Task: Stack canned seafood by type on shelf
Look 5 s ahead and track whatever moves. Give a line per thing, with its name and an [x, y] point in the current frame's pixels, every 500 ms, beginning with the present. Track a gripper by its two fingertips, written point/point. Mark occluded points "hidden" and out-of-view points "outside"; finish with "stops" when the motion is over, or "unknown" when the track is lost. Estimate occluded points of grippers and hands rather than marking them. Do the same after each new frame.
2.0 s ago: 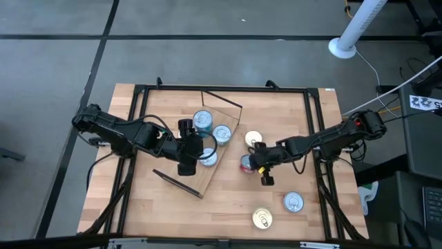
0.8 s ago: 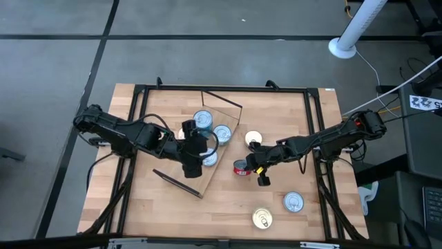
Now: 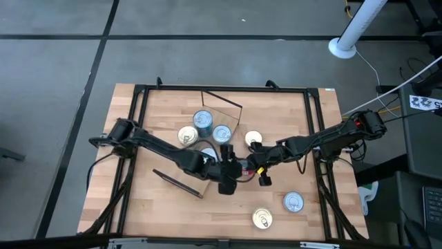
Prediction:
red tuna can with silver lid: [246, 168] [247, 167] [248, 167] [248, 167] [249, 167] [249, 167] [249, 168] [237, 159] [220, 151] [213, 151] [212, 151]
robot's left gripper: [241, 160]/[241, 173] [244, 163]/[243, 176] [244, 165]/[244, 177] [243, 166]/[242, 177] [246, 161]/[245, 171] [245, 164]/[245, 170] [246, 167]/[244, 173] [234, 159]/[233, 166] [212, 149]/[212, 156] [208, 151]/[207, 158] [207, 151]/[206, 158]
robot's right gripper: [247, 169]/[247, 169] [247, 169]/[247, 169] [247, 169]/[247, 169] [247, 169]/[247, 169] [247, 169]/[247, 169] [246, 168]/[246, 165] [249, 166]/[249, 159] [254, 155]/[253, 148] [262, 151]/[261, 144] stops

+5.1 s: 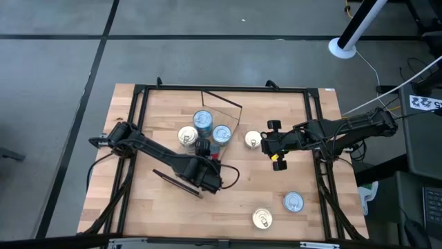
robot's left gripper: [207, 151]/[206, 157] [207, 149]/[206, 156] [207, 149]/[207, 156] [207, 150]/[206, 157] [206, 150]/[205, 157] [207, 150]/[205, 157] [206, 151]/[205, 158] [204, 153]/[202, 165] [202, 152]/[199, 163] [205, 154]/[201, 166] [197, 140]/[197, 154]

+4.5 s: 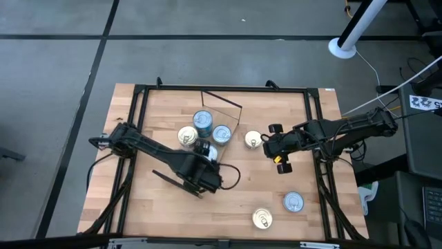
red tuna can with silver lid: [293, 201] [293, 201] [293, 201] [293, 201] [293, 201] [292, 202] [288, 204] [282, 202] [282, 203] stops
robot's left gripper: [205, 154]/[201, 166] [197, 140]/[197, 154] [198, 145]/[199, 159] [203, 148]/[204, 161] stops
robot's right gripper: [267, 157]/[266, 149] [267, 159]/[265, 151] [277, 181]/[276, 174] [291, 193]/[289, 187] [291, 193]/[289, 186] [291, 194]/[289, 187] [285, 194]/[283, 187] [278, 194]/[277, 187] [280, 195]/[279, 189] [279, 193]/[279, 191] [280, 196]/[280, 195]

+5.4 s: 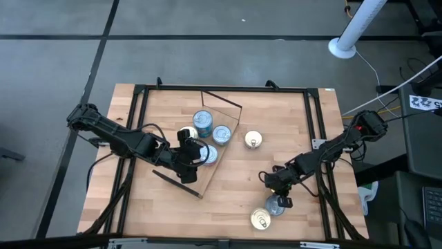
red tuna can with silver lid: [275, 205] [261, 187] [253, 175] [252, 172] [252, 173] [250, 175] [248, 177] [248, 180] [247, 183] stops
robot's left gripper: [203, 148]/[205, 161] [209, 149]/[211, 162] [223, 152]/[224, 166] [243, 158]/[243, 171] [244, 159]/[244, 172] [244, 156]/[246, 169] [245, 158]/[248, 169] [245, 158]/[248, 169] stops
robot's right gripper: [274, 194]/[274, 194] [259, 179]/[259, 179] [253, 164]/[253, 164] [253, 164]/[253, 164] [252, 164]/[252, 164] [249, 166]/[249, 166] [248, 167]/[248, 167] [246, 172]/[246, 172] [247, 176]/[247, 176] [249, 180]/[249, 180] [251, 183]/[249, 179]

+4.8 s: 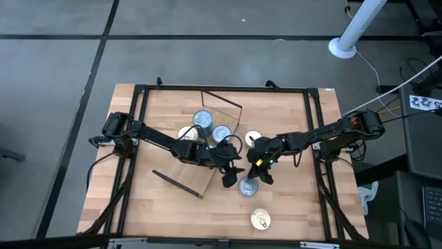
red tuna can with silver lid: [248, 186] [248, 186] [248, 186] [248, 186] [246, 184] [247, 179] [248, 179] [247, 177] [244, 173] [240, 167] [237, 168]
robot's left gripper: [242, 159]/[245, 170] [242, 159]/[244, 170] [242, 159]/[244, 170] [242, 159]/[244, 170] [241, 159]/[244, 170] [241, 159]/[244, 170] [241, 159]/[243, 171] [241, 166]/[241, 178] [241, 176]/[237, 188] [241, 175]/[237, 187] [239, 171]/[236, 182]
robot's right gripper: [248, 178]/[248, 177] [261, 199]/[254, 191] [261, 194]/[254, 186] [261, 191]/[256, 186] [259, 191]/[254, 186] [255, 185]/[254, 184] [255, 186]/[255, 186] [252, 186]/[252, 186] [247, 179]/[247, 179] [243, 173]/[243, 173] [239, 174]/[239, 174]

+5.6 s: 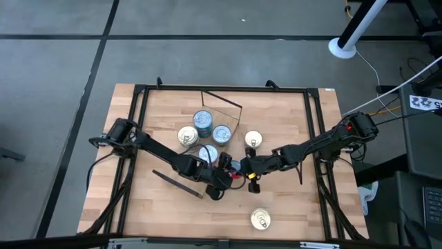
red tuna can with silver lid: [235, 169] [235, 171] [235, 173] [234, 167] [228, 157] [212, 150] stops
robot's left gripper: [236, 170]/[231, 181] [236, 167]/[233, 176] [235, 173]/[233, 178] [240, 169]/[238, 174] [228, 155]/[226, 161] [211, 148]/[209, 154] [207, 148]/[205, 154] stops
robot's right gripper: [236, 174]/[236, 174] [235, 175]/[235, 175] [235, 178]/[235, 174] [242, 170]/[242, 165] [248, 164]/[248, 159] stops

